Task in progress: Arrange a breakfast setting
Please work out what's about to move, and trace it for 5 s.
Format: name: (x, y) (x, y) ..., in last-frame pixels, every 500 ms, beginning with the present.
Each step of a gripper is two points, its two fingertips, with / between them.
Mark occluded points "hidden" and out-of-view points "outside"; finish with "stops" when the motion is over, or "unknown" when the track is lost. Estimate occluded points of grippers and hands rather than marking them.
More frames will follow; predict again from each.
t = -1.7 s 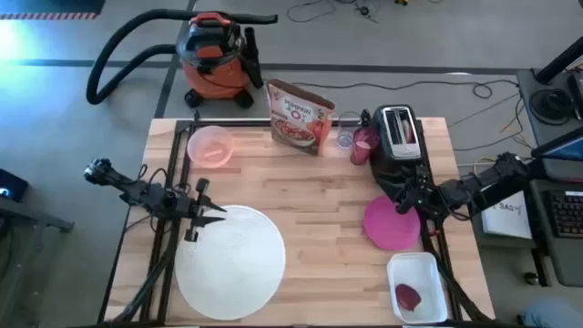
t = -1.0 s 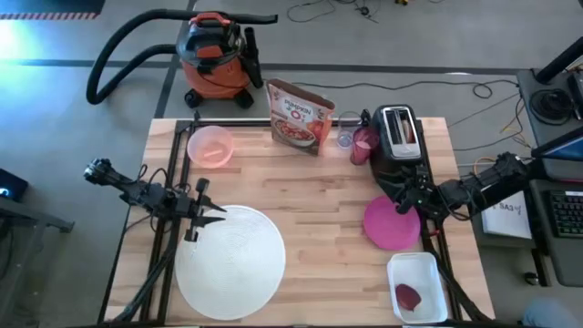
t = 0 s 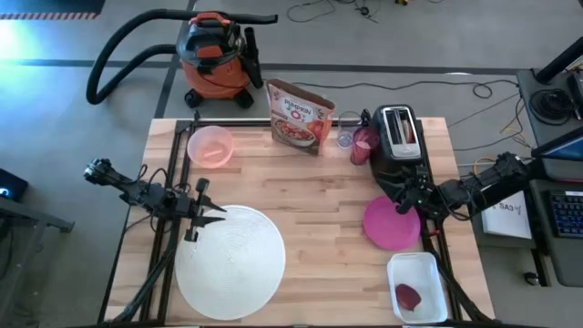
robot's left gripper: (226, 213)/(225, 219) (226, 213)/(225, 219) (226, 213)/(225, 219) (226, 213)/(225, 219) (226, 213)/(225, 219) (226, 213)/(225, 219) (226, 213)/(225, 219) (222, 209)/(221, 215) (214, 200)/(212, 206) (229, 190)/(229, 195) (233, 187)/(234, 191)

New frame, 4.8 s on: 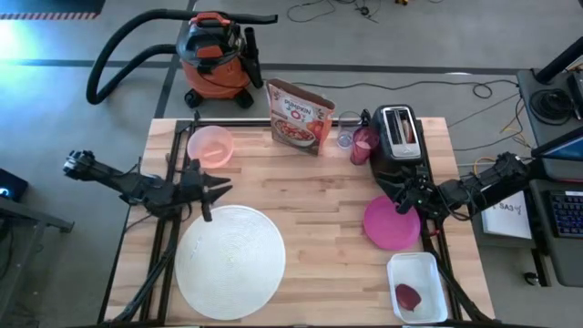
large white round tray: (230, 262) (230, 262) (230, 262) (230, 262) (233, 260) (253, 248) (269, 237) (284, 226) (295, 218) stops
robot's left gripper: (231, 181)/(233, 186) (236, 206)/(238, 210) (232, 234)/(234, 238) (228, 258)/(230, 263) (231, 256)/(231, 261) (254, 243)/(255, 248) (276, 231)/(277, 236) (291, 218)/(291, 223) (295, 213)/(296, 217) (295, 210)/(296, 215) (272, 200)/(273, 205)

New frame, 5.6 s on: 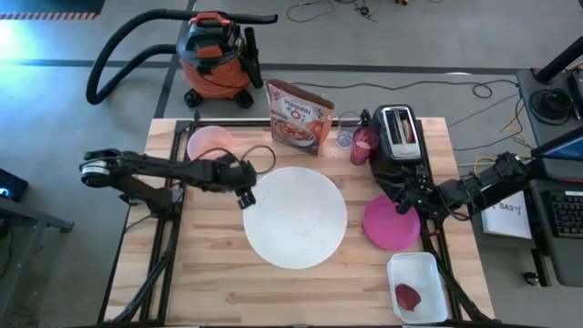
translucent pink bowl: (210, 147) (210, 147) (210, 147) (211, 150) (229, 165) (246, 181) (261, 199) (269, 209) (270, 210) (270, 213) (271, 215)
robot's left gripper: (247, 177)/(249, 182) (230, 158)/(238, 167) (218, 154)/(227, 162) (222, 163)/(226, 167) (239, 166)/(239, 166) (261, 195)/(261, 195) (265, 221)/(265, 221) (269, 230)/(269, 230) (272, 234)/(272, 234) (272, 235)/(272, 237) (274, 234)/(275, 240)

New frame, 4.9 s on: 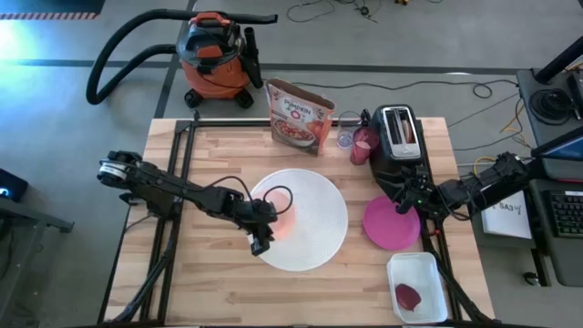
magenta plate: (392, 222) (392, 222) (392, 222) (392, 222) (392, 222) (392, 222) (392, 222) (392, 222) (392, 222) (376, 221) (335, 223)
robot's left gripper: (273, 235)/(274, 240) (278, 228)/(278, 235) (265, 207)/(266, 214) (256, 196)/(259, 203) (246, 189)/(248, 195) (230, 180)/(232, 187) (211, 171)/(213, 178) (203, 167)/(205, 173) stops
robot's right gripper: (375, 182)/(375, 176) (375, 182)/(375, 176) (375, 181)/(375, 175) (376, 178)/(376, 172) (367, 182)/(370, 175) (372, 203)/(380, 201) (368, 222)/(378, 221) (360, 237)/(370, 234) (363, 238)/(370, 234) (364, 237)/(364, 237) (332, 249)/(332, 249)

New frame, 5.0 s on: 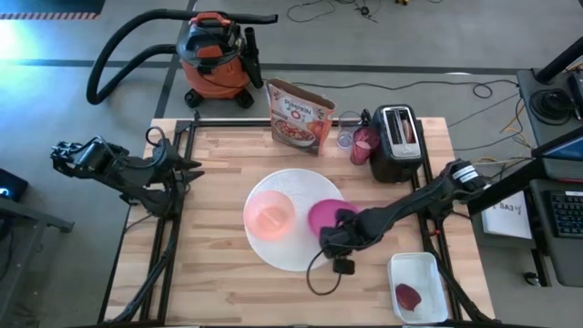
magenta plate: (335, 223) (324, 223) (325, 220) stops
pumpkin cereal bag: (298, 118) (298, 118) (298, 118) (298, 118) (298, 118) (298, 118) (298, 118) (299, 117) (299, 118) (293, 125) (285, 134)
robot's left gripper: (203, 165)/(205, 171) (203, 165)/(205, 172) (203, 165)/(205, 172) (203, 166)/(205, 172) (206, 167)/(208, 174) (211, 159)/(215, 166) (217, 159)/(220, 167) (216, 159)/(219, 166) stops
robot's right gripper: (332, 249)/(332, 249) (329, 252)/(329, 251) (328, 248)/(328, 248) (327, 246)/(326, 243) (327, 237)/(328, 228) (328, 175)/(333, 168) (323, 121)/(332, 113) (318, 107)/(327, 101) (313, 115)/(315, 114) (298, 126)/(298, 125) (298, 126)/(298, 126)

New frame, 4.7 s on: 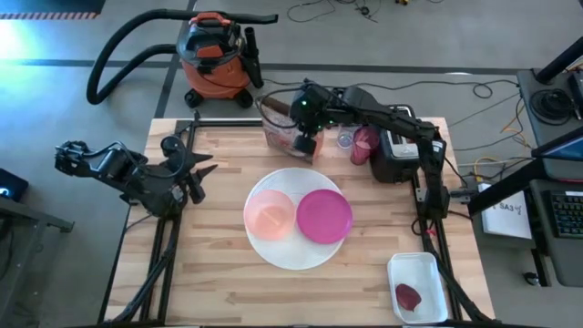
pumpkin cereal bag: (290, 128) (281, 137) (274, 144) (275, 146) (276, 147) (276, 148) (276, 147) (276, 146) (259, 141) (230, 135) (198, 133)
robot's left gripper: (214, 157)/(217, 164) (220, 155)/(223, 163) (228, 151)/(231, 158) (229, 139)/(233, 146) (230, 143)/(234, 149) (233, 142)/(238, 152) (250, 137)/(256, 152) (259, 144)/(260, 147) (243, 138)/(243, 138) (205, 143)/(205, 143) (184, 140)/(184, 140)
robot's right gripper: (299, 124)/(299, 124) (295, 129)/(295, 129) (292, 139)/(292, 139) (292, 139)/(292, 139) (295, 140)/(295, 140) (295, 140)/(295, 140) (295, 140)/(295, 140) (295, 140)/(295, 140) (296, 134)/(296, 134) (308, 116)/(308, 115) (320, 134)/(320, 134)

